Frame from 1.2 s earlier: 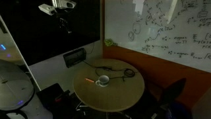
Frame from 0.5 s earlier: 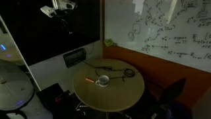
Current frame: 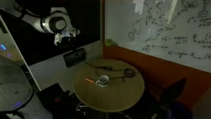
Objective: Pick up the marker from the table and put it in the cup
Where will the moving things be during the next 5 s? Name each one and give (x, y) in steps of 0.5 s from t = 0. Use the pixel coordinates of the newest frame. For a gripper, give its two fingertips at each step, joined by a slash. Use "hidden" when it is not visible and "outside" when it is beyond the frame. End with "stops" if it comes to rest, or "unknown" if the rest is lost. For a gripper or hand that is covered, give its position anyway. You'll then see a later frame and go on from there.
gripper: (77, 55)/(76, 50) (83, 65)/(85, 60) (84, 66)/(87, 61) (83, 67)/(86, 62) (84, 73)/(88, 68) (87, 78)/(90, 74) (88, 79)/(91, 75) (88, 79)/(91, 75) (88, 81)/(91, 77) (89, 81)/(92, 78) (91, 80)/(92, 80)

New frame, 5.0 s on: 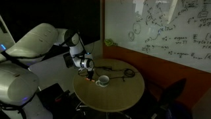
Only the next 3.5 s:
orange marker: (90, 80) (92, 76) (97, 74) (101, 73) (105, 74) (106, 76) (105, 78) (106, 79)
gripper: (91, 80)/(92, 80) (93, 78)/(93, 77) (97, 74)/(98, 73) (104, 73)/(104, 72) (108, 74)/(109, 73) (107, 77)/(107, 76) (105, 78)/(106, 75) (103, 76)/(106, 72)

